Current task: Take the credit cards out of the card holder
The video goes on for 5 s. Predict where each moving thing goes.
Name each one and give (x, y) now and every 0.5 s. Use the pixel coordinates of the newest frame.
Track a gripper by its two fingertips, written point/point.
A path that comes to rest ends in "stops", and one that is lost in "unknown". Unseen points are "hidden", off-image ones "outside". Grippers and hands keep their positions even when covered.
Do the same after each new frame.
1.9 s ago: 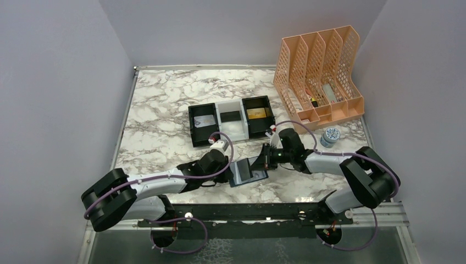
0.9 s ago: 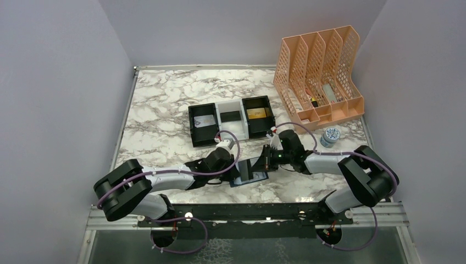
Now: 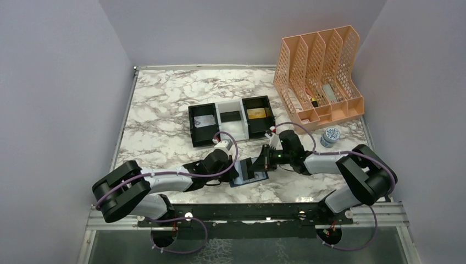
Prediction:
black credit card: (247, 168) (247, 169) (248, 169) (249, 169) (249, 168) (249, 166) (249, 155) (242, 131) hidden hidden hidden
robot's left gripper: (238, 174)/(239, 174) (238, 174)/(239, 174) (238, 174)/(239, 174) (237, 175)/(238, 175) (230, 176)/(232, 176) (219, 173)/(229, 174) (208, 159)/(228, 161) (180, 136)/(201, 132) (170, 137)/(190, 133) stops
robot's right gripper: (250, 169)/(250, 169) (249, 169)/(250, 169) (248, 169)/(248, 169) (250, 169)/(250, 169) (258, 159)/(258, 159) (249, 171)/(249, 171) (251, 154)/(251, 154) (246, 127)/(246, 127) (232, 116)/(232, 116) stops

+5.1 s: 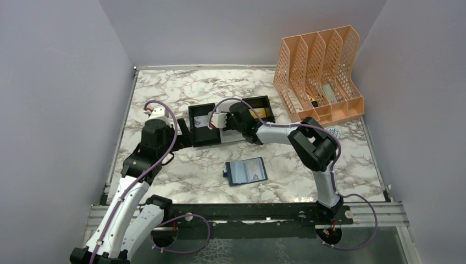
robot's left gripper: (170, 138)/(191, 134) (170, 138)/(191, 134) (171, 138)/(192, 134) (171, 138)/(192, 134) (172, 139)/(193, 135) (191, 140)/(209, 140) (222, 152)/(236, 154) (238, 166)/(251, 167) (241, 169)/(251, 169) (243, 170)/(250, 170) (244, 173)/(248, 173)
robot's right gripper: (230, 113)/(230, 113) (230, 116)/(230, 115) (229, 118)/(229, 112) (229, 120)/(230, 113) (232, 106)/(239, 97) (254, 147)/(266, 143) (258, 164)/(267, 163) (259, 166)/(268, 166) (261, 168)/(263, 168) (258, 167)/(258, 167) (256, 166)/(256, 166)

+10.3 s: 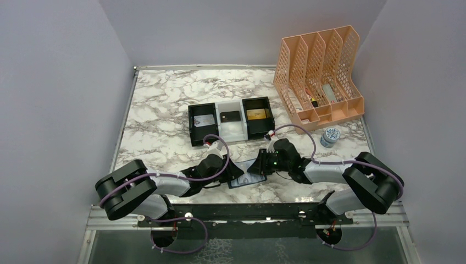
silver credit card: (245, 173) (245, 173) (243, 173) (242, 173) (241, 171) (233, 164) (225, 157) (223, 153) (229, 155) stops
robot's left gripper: (240, 173)/(244, 172) (243, 173)/(244, 172) (240, 174)/(241, 174) (240, 174)/(241, 174) (244, 173)/(244, 173) (236, 169)/(236, 169) (224, 161)/(224, 161) (223, 155)/(223, 155) (227, 158)/(227, 158) stops
robot's right gripper: (248, 170)/(250, 170) (249, 170)/(251, 170) (249, 171)/(252, 170) (247, 173)/(249, 173) (247, 173)/(249, 173) (250, 168)/(252, 168) (258, 155)/(266, 154) (255, 156)/(262, 154) (242, 161)/(243, 157) (236, 159)/(236, 157) (232, 157)/(232, 157)

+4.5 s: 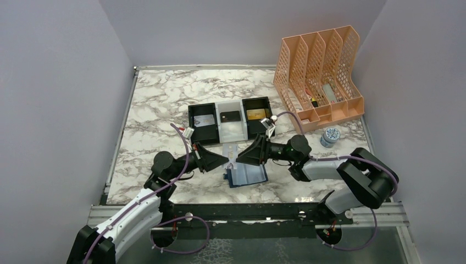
silver credit card: (230, 156) (231, 155) (233, 152) (235, 148) (237, 138) (228, 124) (207, 118) (201, 121) hidden hidden hidden
robot's left gripper: (228, 158)/(228, 158) (229, 158)/(229, 158) (229, 158)/(229, 158) (225, 156)/(231, 157) (195, 135)/(214, 132) (160, 137)/(181, 130) (149, 138)/(170, 128) stops
robot's right gripper: (236, 159)/(236, 157) (232, 158)/(232, 157) (231, 157)/(231, 157) (236, 151)/(236, 151) (243, 143)/(243, 143) (232, 125)/(232, 125) (206, 113)/(206, 113) (202, 113)/(202, 113) (204, 112)/(204, 112) (206, 115)/(206, 114) (206, 120)/(207, 116)

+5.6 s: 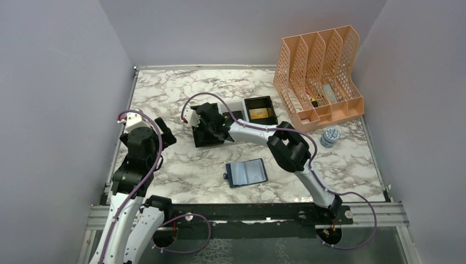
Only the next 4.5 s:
robot's left gripper: (147, 139)/(169, 129) (148, 139)/(169, 129) (148, 139)/(169, 129) (148, 139)/(169, 129) (149, 139)/(170, 129) (168, 137)/(188, 132) (213, 157)/(230, 158) (222, 168)/(237, 169) (227, 174)/(232, 174) (230, 174)/(231, 174)
robot's right gripper: (204, 125)/(206, 121) (201, 126)/(204, 122) (202, 127)/(205, 123) (202, 124)/(205, 120) (199, 119)/(203, 115) (243, 142)/(250, 139) (255, 168)/(262, 167) (255, 173)/(260, 172) (251, 172)/(256, 171) (246, 175)/(250, 174)

